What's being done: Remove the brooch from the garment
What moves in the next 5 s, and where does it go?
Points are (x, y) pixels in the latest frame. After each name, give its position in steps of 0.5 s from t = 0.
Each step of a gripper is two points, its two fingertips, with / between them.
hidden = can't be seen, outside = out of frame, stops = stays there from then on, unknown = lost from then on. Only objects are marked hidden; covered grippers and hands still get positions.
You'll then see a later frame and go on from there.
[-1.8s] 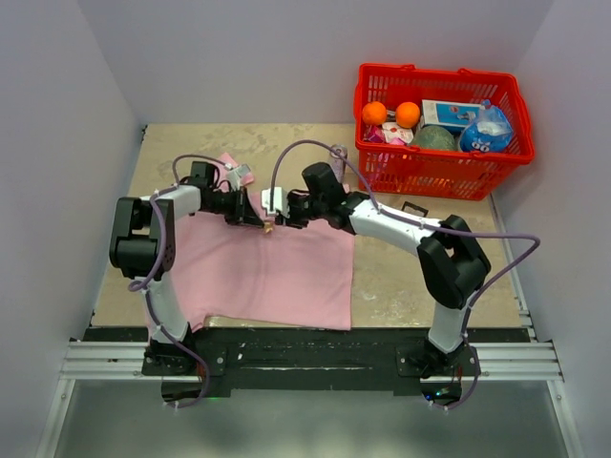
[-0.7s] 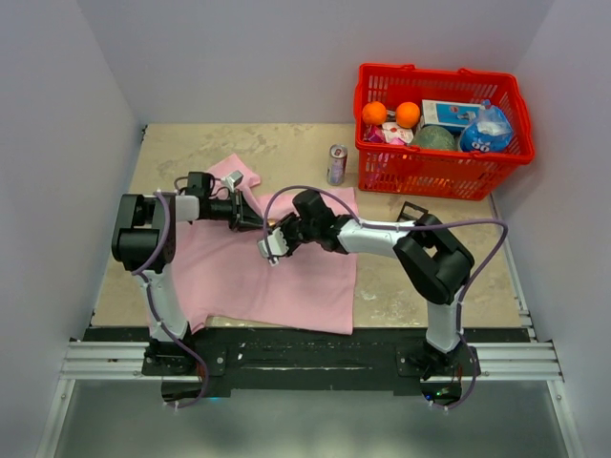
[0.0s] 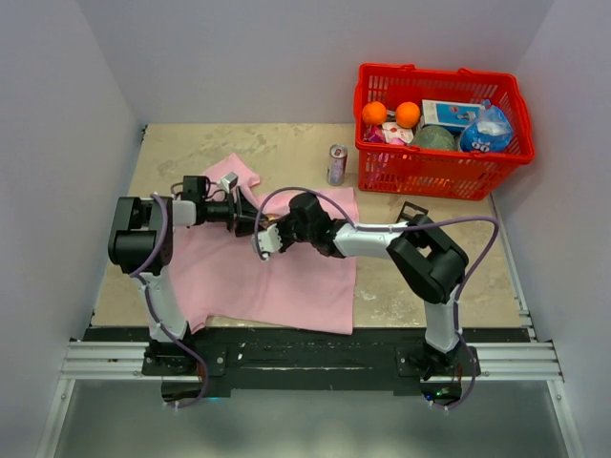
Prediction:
gold brooch: (267, 220) (267, 217) (263, 219) (270, 243) (284, 256) hidden hidden hidden hidden hidden hidden
robot's left gripper: (264, 228)/(267, 218) (240, 213)/(247, 207) (238, 220)/(245, 216) (243, 227)/(251, 225) (241, 226)/(249, 226) (242, 208)/(250, 208) (250, 190)/(255, 189) (270, 196)/(273, 193) (273, 197)/(273, 193) stops
robot's right gripper: (271, 223)/(270, 222) (265, 207)/(265, 206) (271, 225)/(271, 224) (273, 244)/(273, 243) (289, 262)/(289, 262) (294, 218)/(294, 216) (295, 205)/(295, 204) (281, 196)/(281, 195) (283, 185)/(283, 183) (283, 187)/(284, 185) (283, 190)/(283, 189)

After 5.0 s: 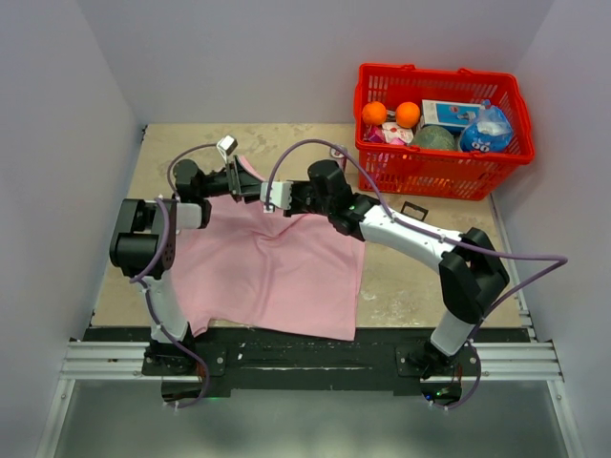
gold brooch: hidden hidden hidden hidden (280, 194) (283, 201) (285, 205) (287, 205) (289, 202) (290, 198) (291, 195)
robot's left gripper: (273, 193)/(272, 188) (278, 191)/(277, 189) (278, 191)/(277, 190) (278, 191)/(278, 190) (278, 191)/(278, 191) (276, 202)/(276, 203) (281, 202)/(281, 203) (282, 202)/(282, 202) (284, 200)/(284, 201) (285, 198)/(286, 198) (287, 192)/(287, 193)
robot's right gripper: (283, 191)/(283, 190) (282, 194)/(282, 192) (281, 193)/(281, 192) (280, 200)/(280, 190) (303, 177)/(306, 164) (303, 176)/(309, 171) (289, 182)/(294, 180) (284, 179)/(288, 177) (287, 182)/(291, 180) stops

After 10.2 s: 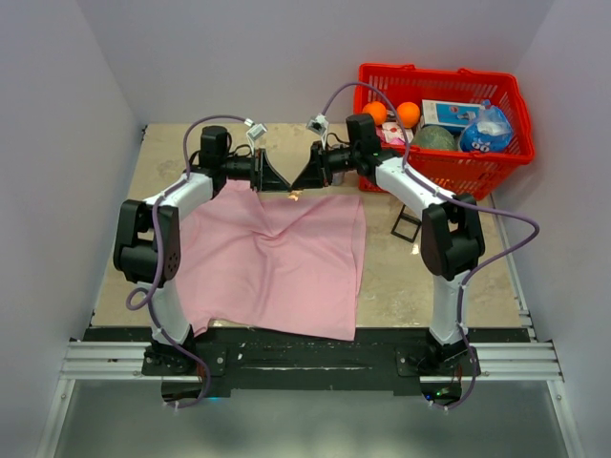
robot's right gripper: (292, 187)/(292, 186) (292, 187)/(292, 186) (291, 188)/(292, 187) (291, 188)/(292, 187) (292, 188)/(292, 186) (291, 185)/(292, 184) (290, 183)/(291, 182) (289, 179)/(291, 177) (313, 166)/(318, 157) (304, 204)/(313, 187) (300, 205)/(304, 196)

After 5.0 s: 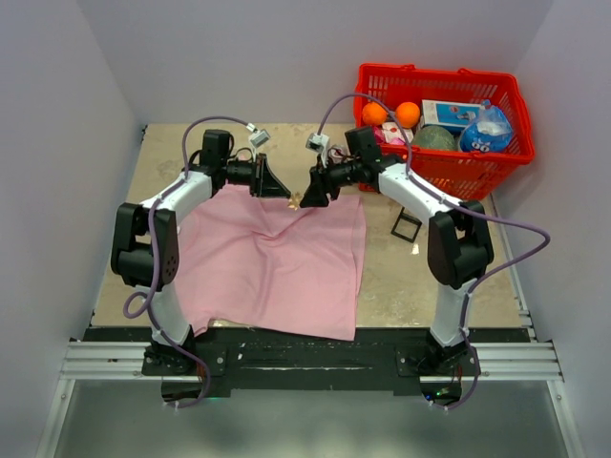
gold brooch: (295, 200) (295, 198) (297, 196) (311, 192) (319, 192) (329, 193) hidden hidden hidden hidden hidden
pink shirt: (260, 260) (260, 260) (260, 260) (260, 260) (257, 256) (246, 242) stops
robot's left gripper: (290, 194)/(290, 194) (291, 192)/(291, 192) (289, 191)/(290, 192) (250, 184)/(252, 185) (233, 180)/(235, 181) (184, 168)/(184, 168) (200, 147)/(204, 148) (231, 145)/(235, 147) (234, 146)/(238, 147) stops
robot's right gripper: (300, 205)/(304, 196) (298, 203)/(301, 197) (298, 199)/(298, 199) (315, 192)/(315, 192) (325, 198)/(326, 198) (334, 197)/(335, 196) (387, 200)/(388, 199) (412, 225)/(412, 224) (414, 223)/(414, 222) (414, 222)/(414, 221) (410, 227)/(414, 216)

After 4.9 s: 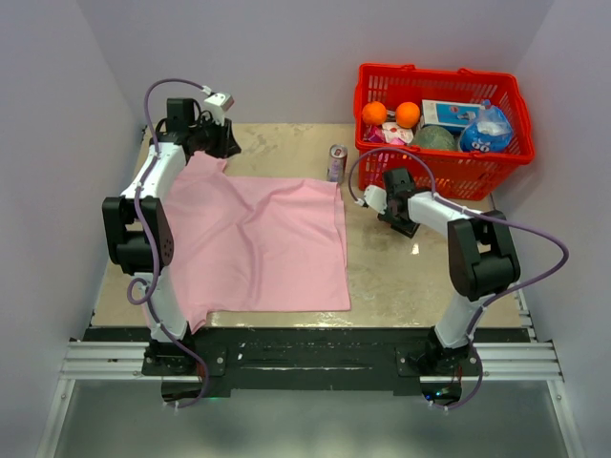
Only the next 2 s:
robot's left gripper: (236, 148)/(240, 150) (237, 148)/(241, 150) (236, 148)/(242, 150) (227, 130)/(245, 137) (216, 115)/(239, 123)
robot's right gripper: (410, 225)/(414, 216) (406, 228)/(411, 216) (385, 220)/(394, 203) (316, 160)/(339, 134) (311, 104)/(345, 87)

